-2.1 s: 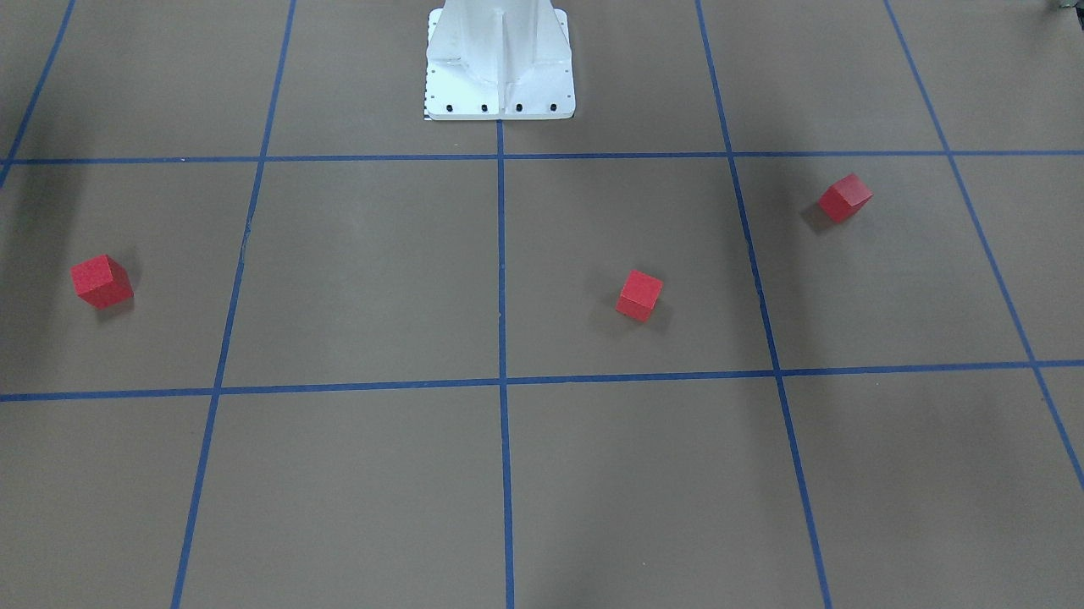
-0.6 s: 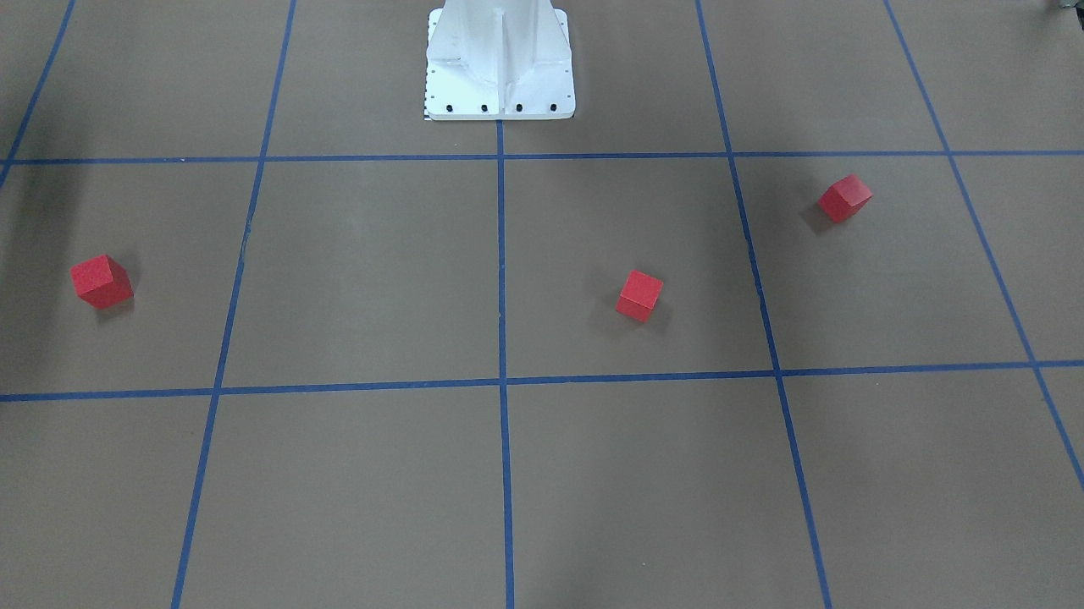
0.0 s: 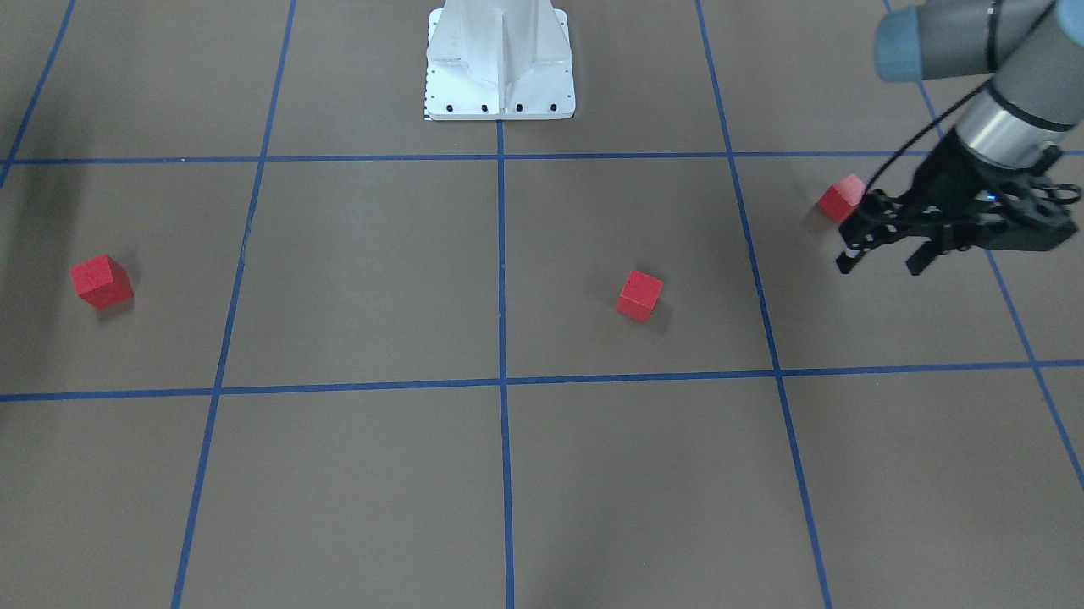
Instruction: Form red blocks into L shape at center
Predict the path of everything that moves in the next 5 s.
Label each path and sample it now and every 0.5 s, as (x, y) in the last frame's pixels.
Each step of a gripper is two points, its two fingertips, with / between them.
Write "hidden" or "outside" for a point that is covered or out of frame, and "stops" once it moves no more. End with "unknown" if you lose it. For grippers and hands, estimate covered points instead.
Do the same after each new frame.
red cube: (639, 294) (639, 294) (639, 294) (639, 294) (639, 295) (639, 297) (637, 297) (620, 290) (584, 308) (539, 338) (514, 354)
robot's left gripper: (907, 272)/(842, 269) (740, 256)/(678, 250) (685, 275)/(626, 256) (662, 298)/(605, 278) (664, 311)/(609, 291) (665, 313)/(610, 294) (659, 310)/(610, 292) (644, 296)/(610, 287) (580, 316)/(542, 312) (537, 354)/(499, 354) (527, 363)/(490, 363)

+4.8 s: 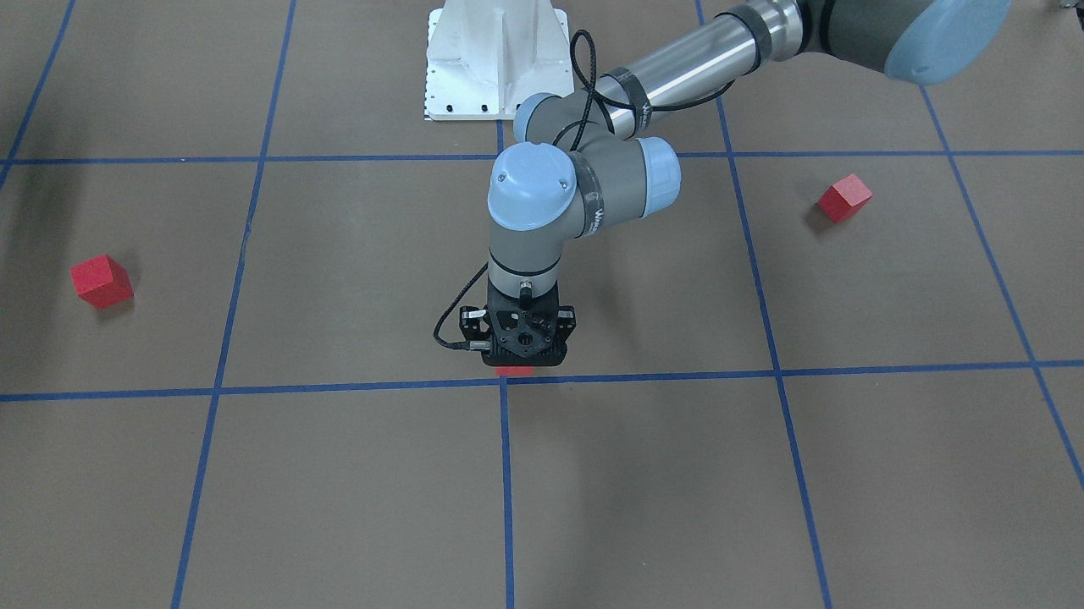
robot's left gripper: (532, 360)/(494, 359) (526, 366)/(489, 366) (528, 368)/(491, 368) (525, 367)/(489, 367) (523, 366)/(486, 366) (529, 364)/(466, 364) (544, 384)/(477, 385) (589, 395)/(519, 398) (727, 377)/(661, 382) (781, 371)/(715, 372) (787, 373)/(720, 374)
robot's right gripper: outside outside outside outside outside outside outside (23, 272)/outside (76, 268)/(5, 290) (92, 257)/(28, 284) (119, 260)/(59, 287)

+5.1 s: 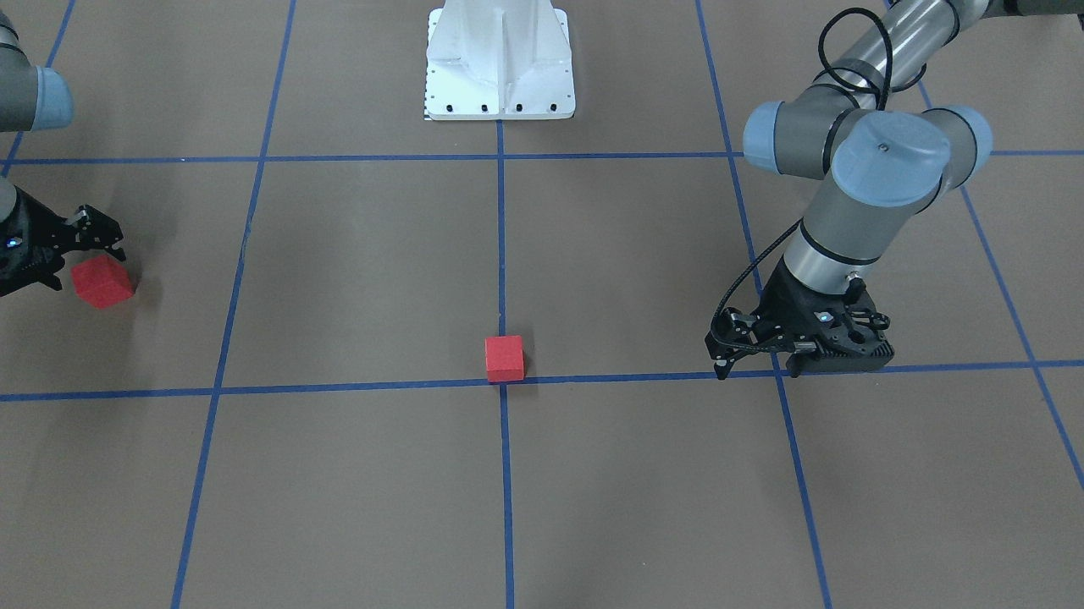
red cube: (102, 281) (108, 281) (114, 282) (184, 281) (324, 277) (465, 273) (482, 284) (491, 297) (500, 309) (500, 315) (501, 321)
robot's left gripper: (787, 373)/(721, 374) (790, 374)/(723, 375) (793, 373)/(726, 374) (805, 372)/(740, 374) (819, 370)/(756, 374) (827, 376)/(765, 382) (825, 379)/(763, 386) (816, 381)/(754, 390) (812, 385)/(752, 393) (814, 389)/(754, 397) (814, 394)/(754, 402)
robot's right gripper: (121, 260)/(61, 287) (123, 264)/(72, 286) (128, 268)/(94, 283) (215, 280)/(178, 292) (384, 262)/(349, 272) (486, 257)/(451, 264) (525, 267)/(491, 271) (518, 285)/(484, 288) (516, 298)/(482, 300) stops

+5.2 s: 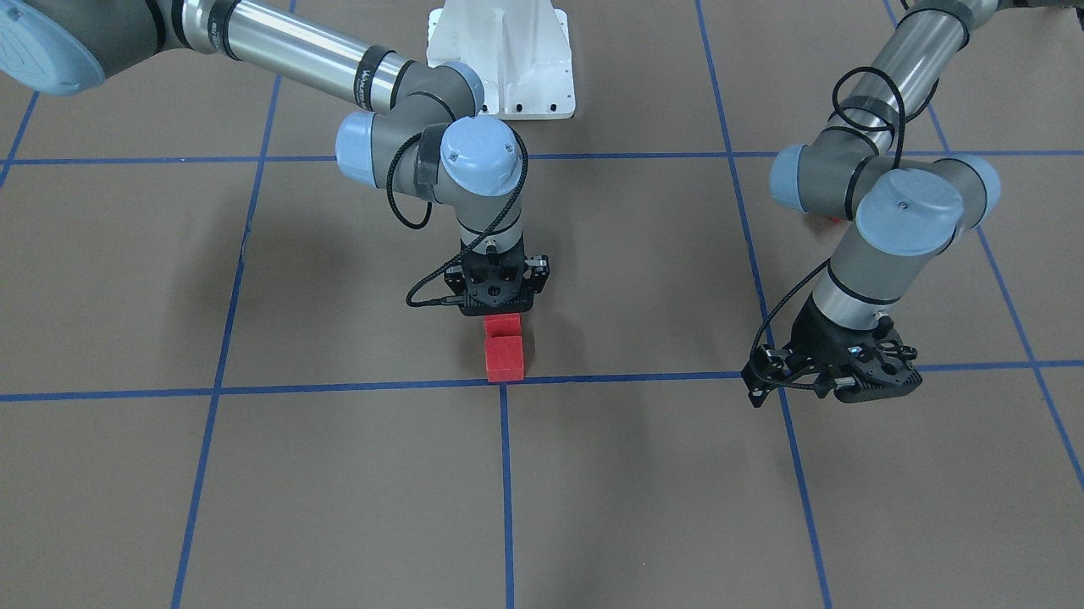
robot's left gripper: (814, 394)/(755, 402) (815, 395)/(756, 402) (815, 395)/(756, 402) (815, 395)/(756, 402) (814, 395)/(755, 403) (814, 395)/(755, 403) (814, 395)/(755, 403) (814, 395)/(755, 403) (822, 372)/(762, 377) (875, 279)/(818, 284) (940, 217)/(887, 231)
robot's right gripper: (518, 306)/(485, 309) (517, 310)/(483, 313) (520, 311)/(486, 314) (520, 312)/(486, 315) (517, 315)/(483, 318) (516, 318)/(482, 321) (516, 319)/(481, 322) (528, 316)/(471, 322) (539, 320)/(476, 326) (514, 325)/(445, 330) (450, 344)/(379, 349)

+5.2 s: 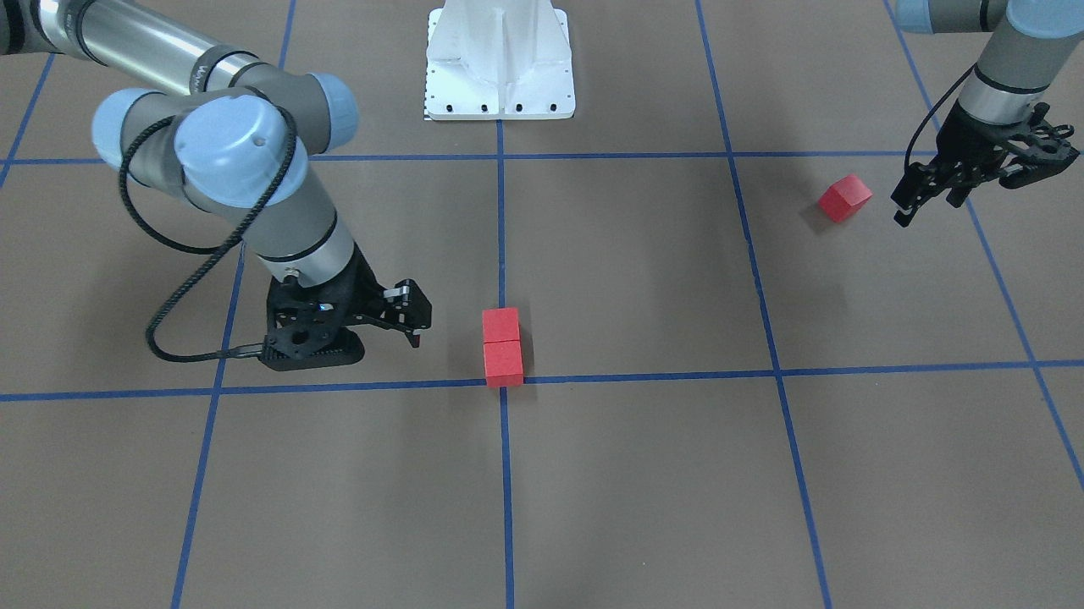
red cube: (843, 198) (843, 198) (843, 198) (843, 198) (843, 199) (840, 202) (833, 206) (811, 223) (744, 275) (683, 321) (632, 354)
robot's left gripper: (949, 206)/(901, 223) (910, 193)/(871, 216) (889, 189)/(849, 211) (877, 188)/(837, 209) (867, 186)/(827, 207) (866, 189)/(829, 209) (851, 191)/(828, 203) (821, 218)/(800, 236) (745, 267)/(729, 296) (676, 326)/(671, 361) (621, 363)/(625, 400)
robot's right gripper: (411, 343)/(339, 350) (384, 340)/(312, 350) (385, 338)/(313, 348) (385, 338)/(313, 347) (382, 338)/(310, 347) (382, 338)/(311, 346) (384, 337)/(312, 346) (380, 338)/(309, 346) (372, 340)/(301, 349) (335, 349)/(262, 359) (296, 351)/(223, 366)

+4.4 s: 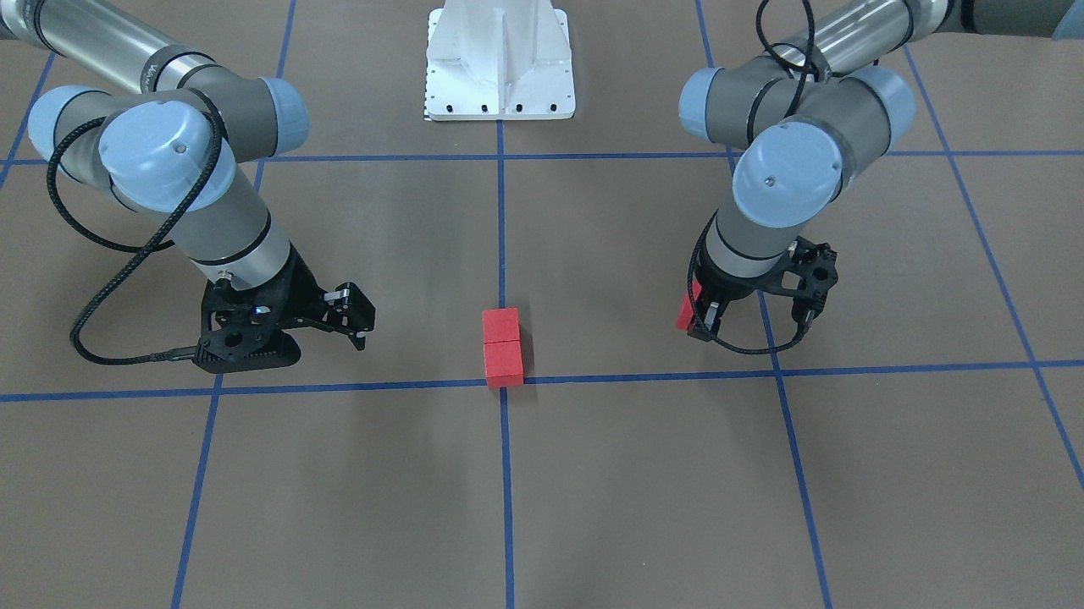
red cube: (698, 311) (647, 344) (597, 375) (573, 373) (555, 370) (549, 365) (545, 361) stops
robot's left gripper: (694, 307)/(686, 341) (636, 360)/(637, 397) (594, 358)/(598, 394) (565, 355)/(569, 391) (550, 357)/(553, 392) (544, 350)/(547, 385) (540, 345)/(543, 379) (539, 344)/(541, 379) (537, 329)/(540, 387) (540, 332)/(543, 390) (564, 326)/(566, 385)
robot's right gripper: (351, 347)/(279, 355) (302, 351)/(228, 365) (288, 350)/(216, 367) stops

